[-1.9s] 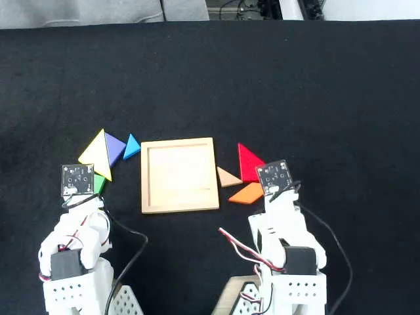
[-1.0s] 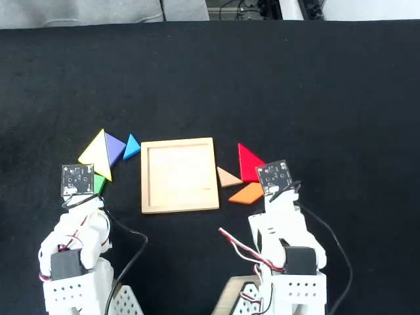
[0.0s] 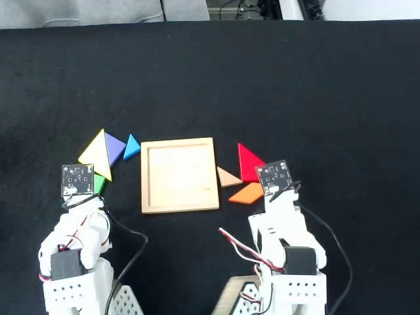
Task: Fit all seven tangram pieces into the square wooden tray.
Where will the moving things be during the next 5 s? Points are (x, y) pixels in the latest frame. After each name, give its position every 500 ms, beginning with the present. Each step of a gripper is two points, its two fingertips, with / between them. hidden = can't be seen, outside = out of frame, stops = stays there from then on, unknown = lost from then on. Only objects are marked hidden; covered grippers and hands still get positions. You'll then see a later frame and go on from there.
left gripper: (80, 184)/(84, 184) (76, 169)/(80, 169) (72, 154)/(76, 154) (68, 139)/(72, 139) (69, 134)/(74, 134) (80, 136)/(85, 135) (98, 140)/(103, 141) (112, 143)/(117, 144) (111, 138)/(115, 138) stops
right gripper: (269, 187)/(273, 186) (269, 181)/(273, 180) (268, 175)/(273, 174) (268, 169)/(272, 168) (269, 151)/(273, 150) (265, 141)/(271, 140) (258, 139)/(266, 136) (250, 143)/(263, 138) (240, 169)/(264, 158) (240, 172)/(262, 160) (240, 174)/(259, 162)

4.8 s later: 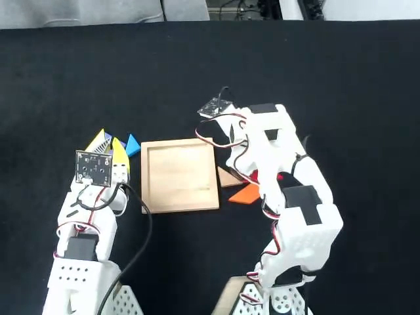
large red triangle: (255, 168) (248, 169) (243, 169) hidden hidden hidden hidden (177, 165) (177, 165) (177, 169) (179, 182)
left gripper: (111, 137)/(115, 138) (111, 137)/(115, 138) (108, 139)/(112, 140) (91, 149)/(95, 149) (74, 158)/(78, 158) (67, 162)/(71, 161) stops
right gripper: (240, 175)/(261, 161) (239, 174)/(255, 163) (235, 174)/(247, 165) (218, 177)/(227, 167) (201, 179)/(207, 170) (191, 182)/(195, 173) (186, 184)/(189, 174) (184, 180)/(188, 164) (185, 159)/(192, 149) (183, 161)/(191, 153) (178, 169)/(186, 161)

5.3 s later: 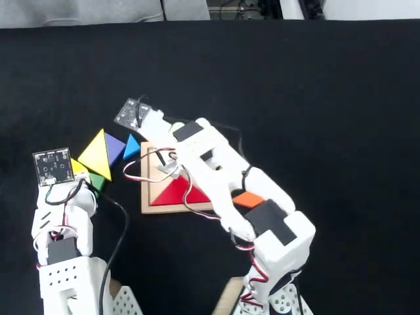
large yellow triangle: (98, 156) (98, 156) (98, 156) (98, 156) (98, 156) (98, 156) (95, 156) (89, 168) (89, 168) (86, 160) (83, 149)
green square: (92, 185) (92, 185) (92, 185) (92, 185) (92, 185) (92, 185) (92, 185) (88, 194) stops
left gripper: (67, 159)/(72, 158) (67, 159)/(72, 158) (78, 157)/(83, 157) (77, 156)/(82, 156) (84, 154)/(78, 155) (114, 155)/(80, 159) (106, 155)/(72, 160) (101, 158)/(75, 161) (101, 166)/(66, 180) (97, 162)/(68, 174) (94, 154)/(74, 161)
right gripper: (173, 176)/(180, 169) (180, 180)/(188, 174) (200, 157)/(208, 151) (222, 169)/(230, 164) (236, 173)/(244, 168) stops

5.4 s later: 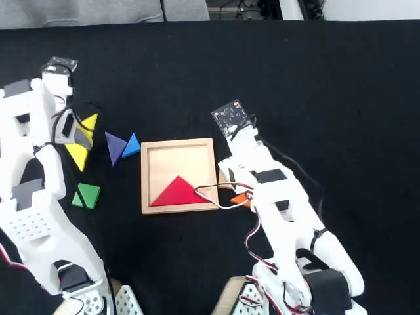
large yellow triangle: (81, 141) (123, 157) (156, 176) (161, 179) (175, 190) (178, 188) (178, 190) (179, 193) stops
left gripper: (91, 148)/(79, 151) (127, 168)/(118, 166) (156, 190)/(150, 184) (147, 188)/(144, 181) (161, 196)/(157, 190) (163, 194)/(159, 188) (161, 193)/(157, 187) (160, 193)/(155, 187) (160, 192)/(154, 187) (161, 187)/(155, 182) (162, 174)/(153, 169)
right gripper: (236, 173)/(244, 168) (256, 170)/(264, 167) (272, 168)/(281, 166) (287, 167)/(295, 166) stops

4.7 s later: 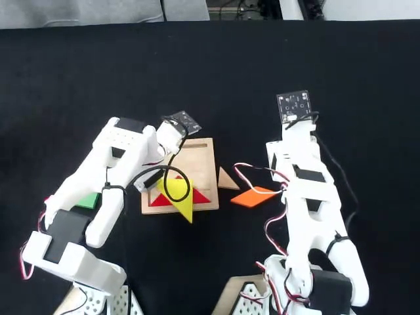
large yellow triangle: (180, 194) (178, 194) (179, 195) (179, 189) (170, 179) (161, 175) (157, 176) (157, 176) (156, 178) (154, 182) (154, 182)
left gripper: (161, 184)/(155, 179) (162, 167)/(151, 163) (171, 192)/(178, 191) (174, 196)/(192, 191) (164, 186)/(184, 176) (153, 178)/(173, 168) (146, 169)/(165, 161) (164, 177)/(182, 165) (161, 183)/(180, 172) (141, 169)/(157, 160) (118, 176)/(132, 171)

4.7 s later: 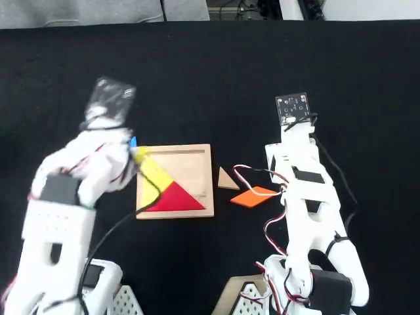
orange parallelogram: (253, 197) (253, 197) (253, 197) (253, 196) (246, 182) (242, 173) (242, 173) (242, 173) (249, 176) (256, 178) (256, 175)
left gripper: (130, 157)/(144, 149) (110, 189)/(125, 186) (106, 183)/(120, 181) (105, 181)/(117, 179) (107, 183)/(120, 181) stops
right gripper: (285, 169)/(294, 168) (285, 169)/(294, 168) (266, 193)/(279, 185) (257, 201)/(274, 190) (257, 173)/(274, 165) (250, 160)/(267, 153) (240, 168)/(258, 159) (230, 176)/(248, 165) (239, 179)/(257, 171) (248, 183)/(266, 176) (248, 181)/(266, 174)

